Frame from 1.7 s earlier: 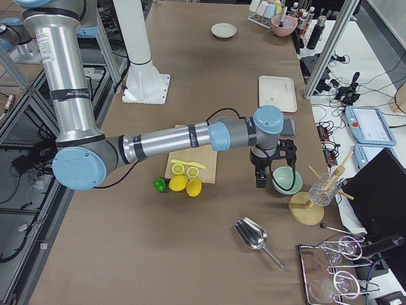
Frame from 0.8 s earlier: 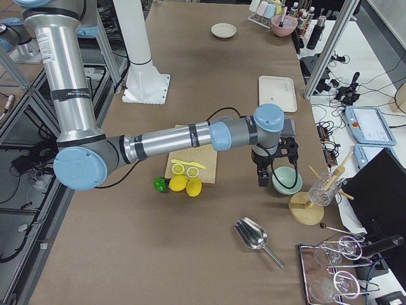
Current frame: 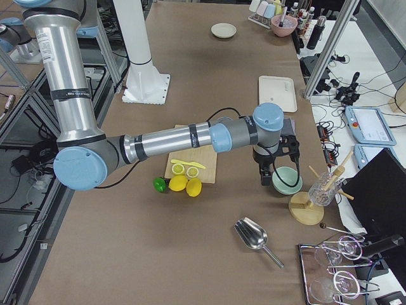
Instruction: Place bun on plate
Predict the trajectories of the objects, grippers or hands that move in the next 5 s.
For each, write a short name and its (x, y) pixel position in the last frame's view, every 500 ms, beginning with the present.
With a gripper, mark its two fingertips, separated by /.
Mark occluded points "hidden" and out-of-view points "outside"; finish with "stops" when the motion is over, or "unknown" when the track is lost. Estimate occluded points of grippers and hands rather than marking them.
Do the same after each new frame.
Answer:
round cream plate: (224, 30) (224, 30) (224, 30) (224, 30) (224, 30) (224, 30) (224, 30) (224, 31) (224, 31) (225, 32) (235, 32)
robot's left gripper: outside outside (252, 1)/(250, 6) (244, 6)/(240, 11) (237, 12)/(231, 15) (233, 19)/(227, 22) (231, 23)/(226, 26) (230, 25)/(225, 28) (228, 27)/(226, 28) (229, 28)/(229, 28) (238, 27)/(238, 27)
robot's right gripper: (261, 163)/(264, 183) (262, 161)/(265, 181) (261, 160)/(265, 180) (261, 160)/(265, 180) (261, 158)/(265, 178) (260, 156)/(265, 176) (260, 154)/(265, 173) stops

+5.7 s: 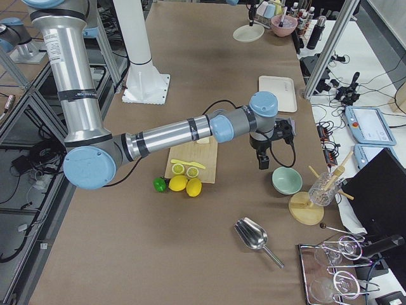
round cream plate: (249, 33) (247, 48) (239, 61) (230, 73) (221, 86) stops
robot's left gripper: (250, 28)/(250, 28) (248, 41)/(248, 41) (238, 60)/(238, 60) (227, 73)/(227, 73) (223, 76)/(223, 77) (228, 70)/(225, 73) (245, 44)/(243, 47) (257, 23)/(254, 25) (258, 18)/(255, 20) stops
robot's right gripper: (256, 149)/(262, 168) (256, 148)/(261, 167) (256, 149)/(262, 167) (257, 148)/(262, 167) (258, 147)/(264, 165) (261, 144)/(267, 162) (261, 140)/(266, 158) (247, 124)/(249, 140) (226, 117)/(226, 132) (212, 125)/(212, 139) (206, 129)/(206, 143)

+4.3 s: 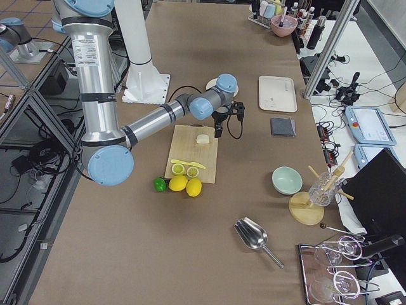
small pale bun: (202, 139) (202, 139) (202, 139) (202, 139) (202, 139) (202, 139) (207, 133) (217, 120) (227, 107) (230, 98) (230, 89)
robot's right gripper: (216, 122)/(217, 137) (208, 129)/(208, 143) (204, 130)/(204, 143) (204, 132)/(205, 145) (205, 131)/(206, 144) (205, 134)/(206, 142) (206, 136)/(207, 137) (213, 128)/(213, 129) (228, 109)/(228, 110) (240, 91)/(241, 92) (238, 84)/(238, 85)

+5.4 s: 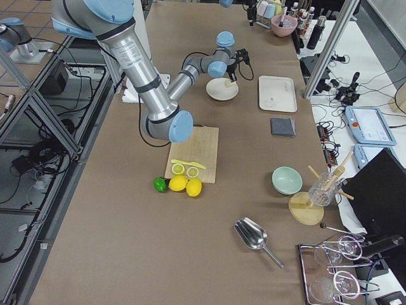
robot's left gripper: (254, 24)/(250, 28) (253, 24)/(250, 28) (254, 24)/(251, 27) (254, 23)/(252, 27) (258, 18)/(255, 21) (262, 6)/(261, 10) outside/(265, 0) outside outside outside outside
robot's right gripper: (232, 81)/(232, 82) (229, 81)/(230, 82) (227, 82)/(228, 84) (224, 75)/(229, 84) (233, 70)/(238, 82) (252, 82)/(258, 96) (264, 92)/(272, 106) (276, 111)/(286, 127) (274, 141)/(284, 159) (269, 156)/(278, 175) (270, 157)/(279, 176)

